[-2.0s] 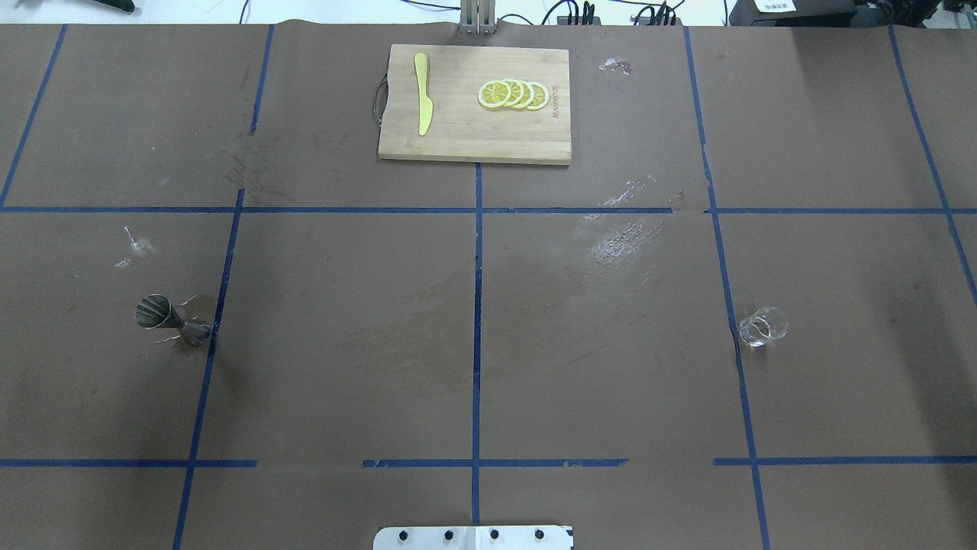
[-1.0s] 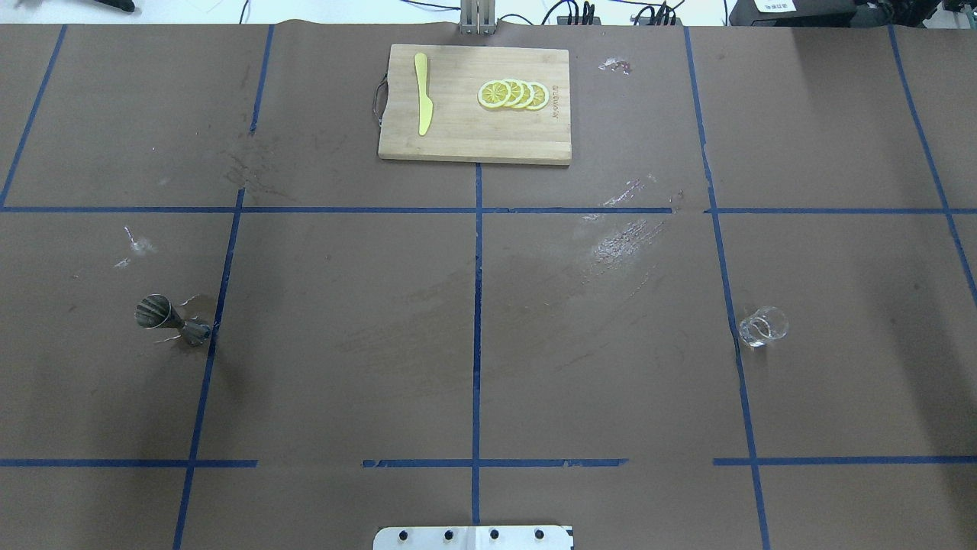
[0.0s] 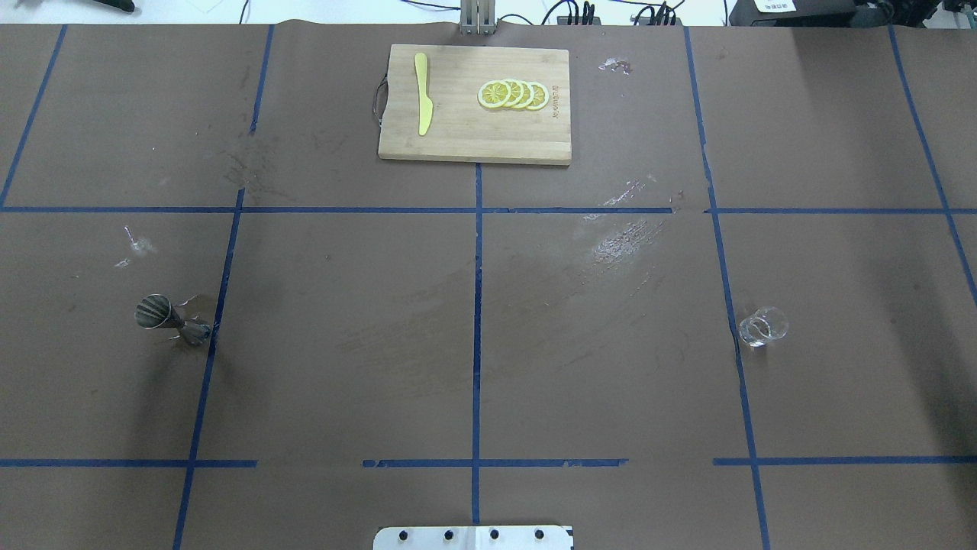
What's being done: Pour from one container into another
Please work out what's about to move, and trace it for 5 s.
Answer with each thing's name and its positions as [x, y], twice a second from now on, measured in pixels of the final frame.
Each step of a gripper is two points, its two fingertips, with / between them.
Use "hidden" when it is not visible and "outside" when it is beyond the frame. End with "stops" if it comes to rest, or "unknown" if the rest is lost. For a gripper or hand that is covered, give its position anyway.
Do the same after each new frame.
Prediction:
robot's left gripper: outside outside outside/[2, 162] [3, 160]/[59, 191] [48, 215]/[106, 240] [88, 265]/[146, 286] [120, 286]/[178, 305] [142, 298]/[199, 317] [159, 305]/[209, 322] [180, 307]/[196, 313] [181, 302]/[193, 307]

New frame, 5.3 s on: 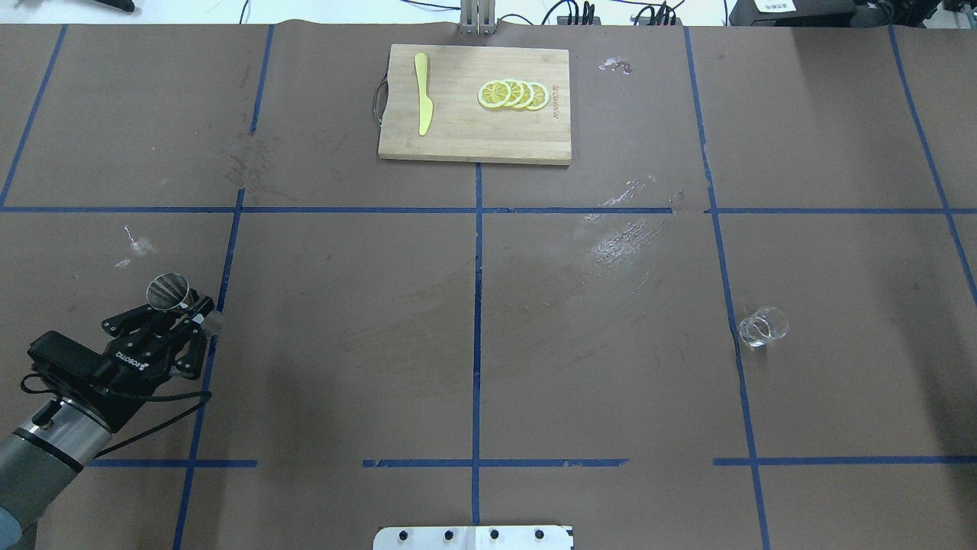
steel double-cone jigger: [183, 302] [239, 303] [322, 289] [380, 272] [450, 251] [475, 244] stops
robot's left gripper: [199, 295]/[211, 301] [267, 302]/[276, 313] [363, 281]/[368, 295] [466, 253]/[469, 268] [481, 248]/[485, 263] stops
robot's right gripper: outside outside outside outside [969, 197]/outside [867, 212]/[927, 203] [809, 246]/[876, 237] [770, 279]/[836, 273] [746, 295]/[809, 291] [741, 310]/[802, 306] [742, 323]/[801, 318]

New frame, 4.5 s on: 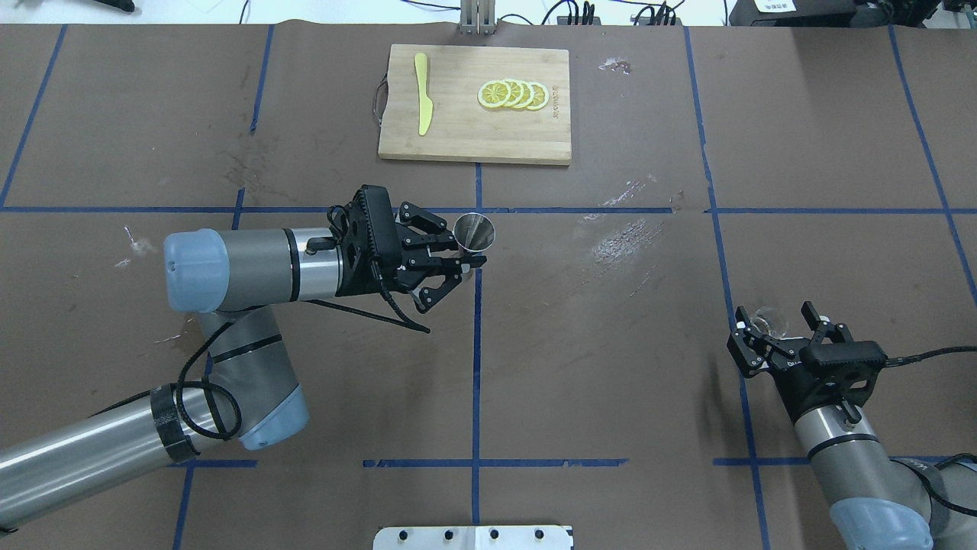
clear glass measuring cup: [762, 327] [762, 327] [762, 327] [764, 322] [767, 316] [754, 293] [732, 261] [682, 207] [623, 192] [575, 206] [540, 219]
robot's right gripper: [741, 309]/[802, 305] [743, 322]/[802, 318] [734, 323]/[787, 319] [744, 318]/[775, 315] [744, 310]/[775, 307] [749, 292]/[782, 283] [706, 255]/[740, 244] [657, 203]/[692, 188] [597, 178]/[634, 160] [564, 209]/[599, 189] [525, 221]/[558, 198]

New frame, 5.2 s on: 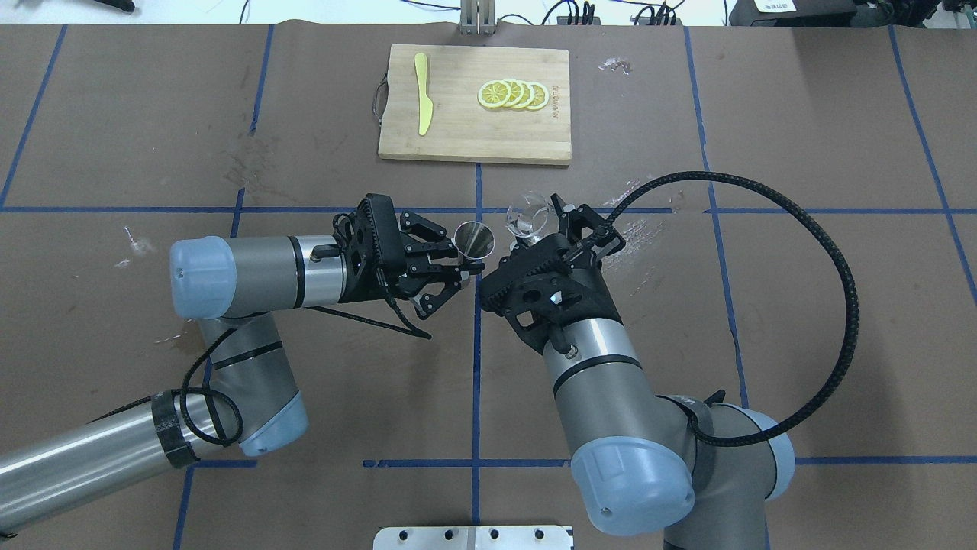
clear glass measuring cup: [528, 220] [519, 222] [517, 223] [513, 221] [507, 217] [507, 213] [506, 212] [505, 210] stops
robot's right gripper: [519, 222]/[552, 199] [514, 225]/[545, 200] [512, 225]/[541, 199] [510, 225]/[538, 198] [511, 218]/[534, 188] [515, 211]/[533, 180] [518, 209]/[533, 177] stops

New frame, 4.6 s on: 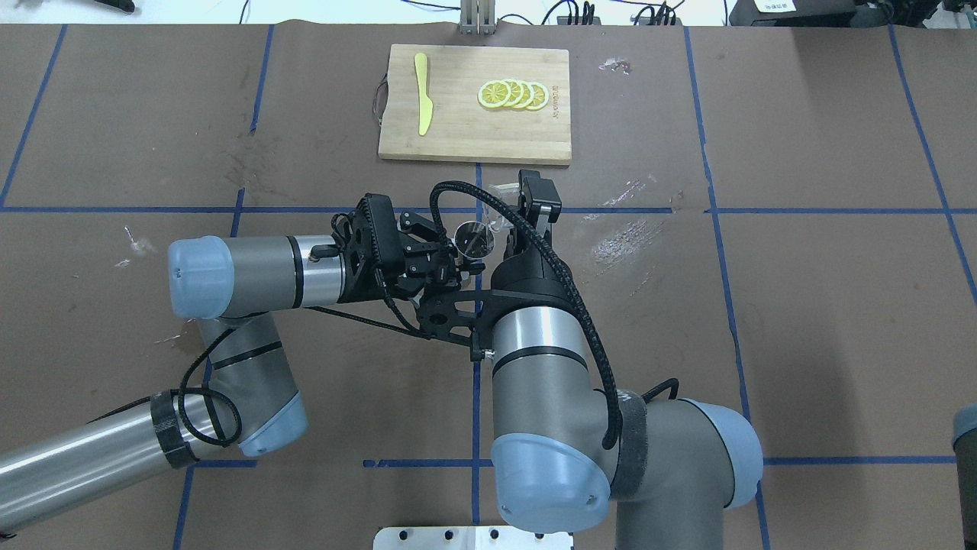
steel double-cone jigger: [473, 251] [473, 251] [473, 251] [472, 251] [461, 247] [440, 241] [419, 234] [338, 239] [226, 250] [171, 262] [149, 275]
clear glass measuring cup: [504, 209] [498, 204] [494, 196] [490, 180] [508, 171] [545, 167] [581, 163] [594, 162] stops
robot's left gripper: [482, 253]/[485, 267] [481, 253]/[485, 267] [481, 253]/[485, 267] [480, 253]/[484, 267] [480, 252]/[484, 266] [478, 247]/[482, 261] [449, 237]/[454, 251] [377, 240]/[382, 254] [253, 257]/[258, 270] [169, 246]/[177, 257] [159, 258]/[169, 266]
robot's right gripper: [518, 207]/[527, 173] [517, 206]/[525, 173] [502, 195]/[513, 160] [493, 181]/[512, 145] [500, 170]/[526, 137] [538, 171]/[571, 144] [570, 171]/[605, 149] stops

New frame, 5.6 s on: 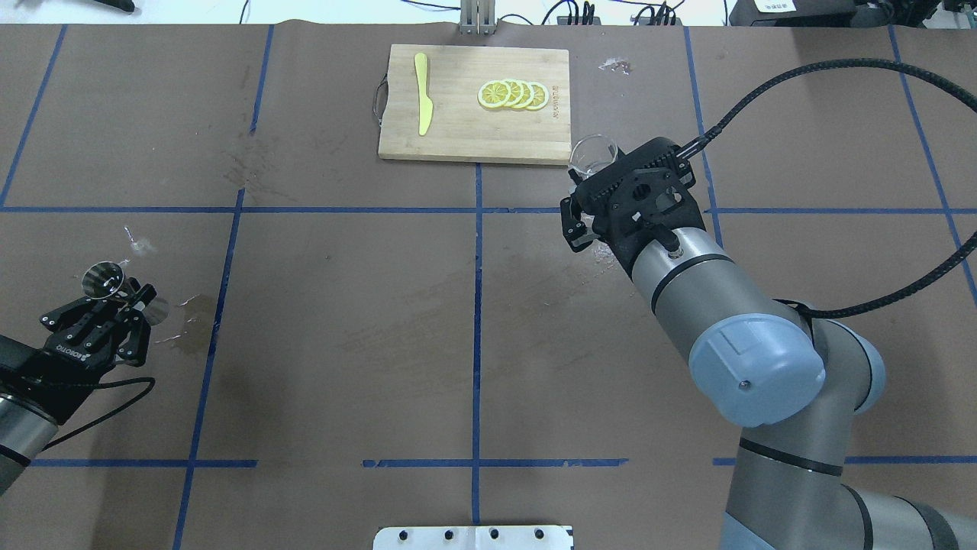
steel double-cone jigger: [122, 292] [126, 302] [142, 311] [152, 316] [161, 323] [168, 328] stops
robot's left gripper: [138, 282]/[152, 287] [135, 293]/[149, 297] [151, 303]/[164, 306] [163, 306]/[176, 310] [172, 313]/[185, 317] [177, 319]/[189, 322] [181, 321]/[193, 325] [181, 321]/[194, 325] [175, 321]/[198, 327] [148, 317]/[202, 331] [119, 305]/[174, 318]

